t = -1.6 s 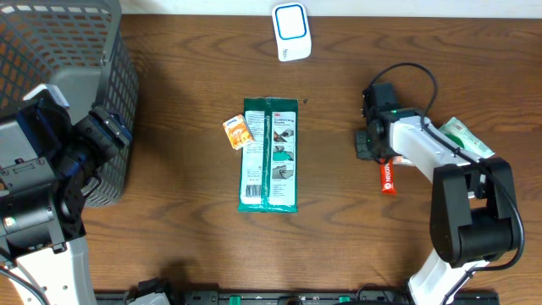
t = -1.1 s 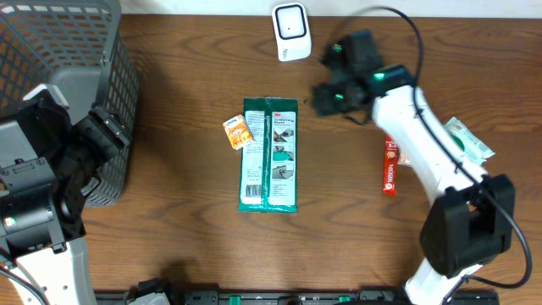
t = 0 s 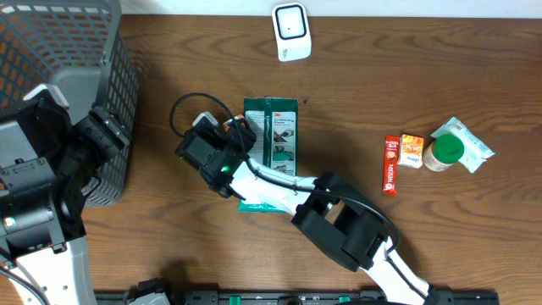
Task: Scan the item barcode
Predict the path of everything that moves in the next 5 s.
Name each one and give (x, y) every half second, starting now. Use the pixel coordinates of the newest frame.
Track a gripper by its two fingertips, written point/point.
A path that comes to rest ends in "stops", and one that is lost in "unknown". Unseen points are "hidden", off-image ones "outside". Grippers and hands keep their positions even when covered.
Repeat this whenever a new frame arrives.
small orange tissue packet: (238, 132) (238, 131) (238, 130) hidden hidden (217, 83) (280, 14) (285, 14) (297, 19) (291, 17) (311, 41)
robot's right gripper: (229, 139)/(245, 122) (237, 139)/(252, 125) (225, 132)/(247, 114) (222, 139)/(241, 121) (238, 133)/(239, 132) (228, 87)/(228, 87) (287, 12)/(287, 12) (291, 18)/(291, 18) (302, 23)/(302, 23) (292, 24)/(292, 24) (298, 23)/(298, 23)

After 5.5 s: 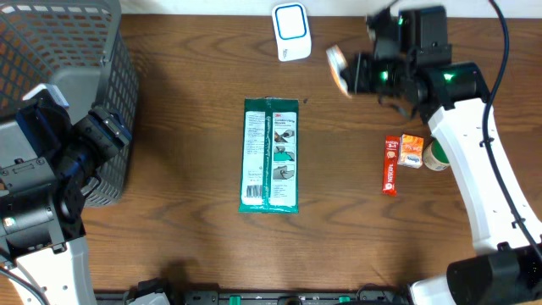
small orange tissue packet: (339, 70) (380, 151) (381, 162) (379, 161) (379, 161) (379, 161) (379, 161) (379, 161) hidden hidden hidden
robot's left gripper: (83, 137)/(119, 116) (83, 137)/(119, 116) (83, 137)/(119, 116) (83, 137)/(119, 116) (83, 137)/(119, 116) (131, 136)/(165, 121) (188, 139)/(222, 134) (225, 154)/(227, 154) (237, 160)/(238, 160) (239, 164)/(241, 164) (245, 164)/(246, 164)
robot's right gripper: (346, 79)/(346, 79) (375, 153)/(383, 153) (371, 155)/(412, 151) (356, 136)/(398, 133) (306, 148)/(331, 145) (300, 155)/(320, 153) (300, 155)/(321, 153) (299, 155)/(321, 153) (300, 155)/(321, 154) (298, 161)/(320, 164) (275, 176)/(297, 178)

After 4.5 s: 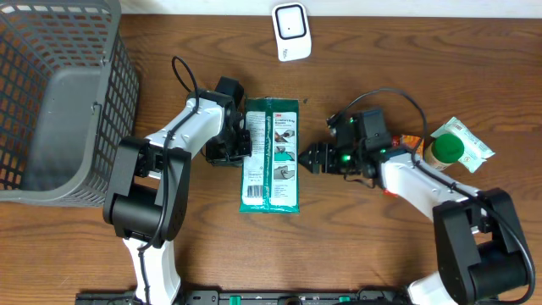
green 3M glove package: (270, 154) (270, 156) (270, 157) (270, 159) (271, 159) (272, 158) (272, 156) (274, 157) (276, 158) (281, 149) (304, 117)
robot's left gripper: (239, 164)/(241, 164) (245, 164)/(246, 164) (245, 164)/(247, 164) (246, 164)/(248, 164) (246, 164)/(248, 164) (246, 164)/(247, 164) (249, 164)/(250, 164) (248, 165)/(250, 165) (215, 133)/(220, 133) (132, 120)/(139, 117) (112, 117)/(141, 101)
robot's right gripper: (298, 161)/(320, 164) (275, 176)/(297, 178) (278, 180)/(291, 181) (273, 181)/(285, 182) (276, 182)/(282, 182) (280, 182)/(281, 182) (271, 177)/(288, 176) (275, 178)/(275, 178) (284, 182)/(284, 182) (290, 181)/(290, 181) (306, 184)/(306, 184)

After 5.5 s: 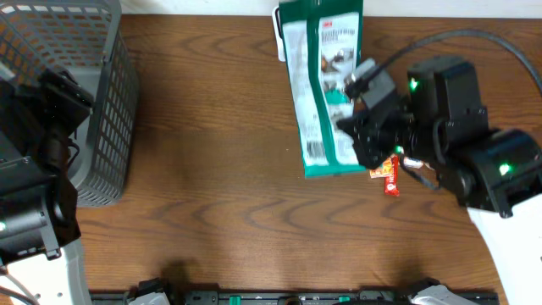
green 3M glove package: (328, 85) (296, 38) (239, 31) (231, 13) (236, 15) (241, 17) (244, 18) (246, 15) (247, 13) (281, 10) (332, 52)
robot's left gripper: (33, 102)/(65, 73) (37, 123)/(68, 90) (46, 138)/(78, 106) (46, 138)/(78, 106) (51, 135)/(82, 104) (60, 133)/(90, 104) stops
robot's right gripper: (340, 120)/(340, 120) (306, 68)/(306, 68) (272, 45)/(272, 45) (251, 16)/(251, 16) (269, 9)/(269, 9) (263, 19)/(263, 19) (278, 14)/(278, 14) (279, 36)/(279, 36) (275, 26)/(275, 26) (284, 1)/(284, 1) (363, 90)/(363, 90)

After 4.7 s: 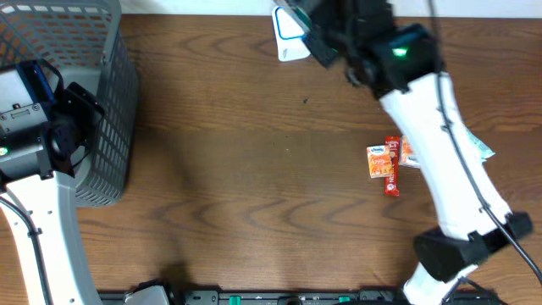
green 3M glove package: (303, 8) (351, 82) (377, 125) (372, 125) stops
robot's right gripper: (318, 24)/(318, 24) (375, 111)/(375, 111) (375, 138)/(406, 133) (372, 123)/(413, 117) (372, 124)/(413, 117) (373, 121)/(415, 114) (419, 107)/(481, 99) (465, 212)/outside (443, 228)/(510, 227) (438, 172)/(508, 169) (402, 166)/(459, 160)

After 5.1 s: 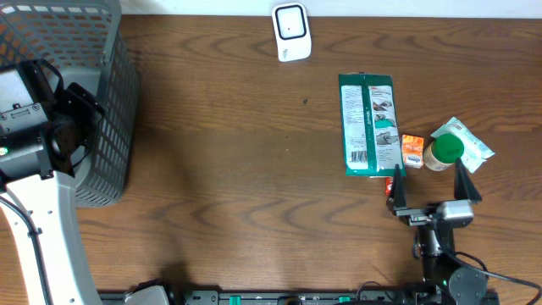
robot's left gripper: (63, 133)/(93, 104) (63, 133)/(93, 104) (63, 133)/(93, 104) (63, 133)/(93, 104) (33, 149)/(67, 115) (47, 202)/(86, 173) (85, 230)/(120, 209) (56, 185)/(94, 176) (88, 166)/(122, 158) (111, 169)/(141, 158) (128, 177)/(161, 168)
robot's right gripper: (397, 166)/(452, 159) (385, 176)/(432, 171) stops

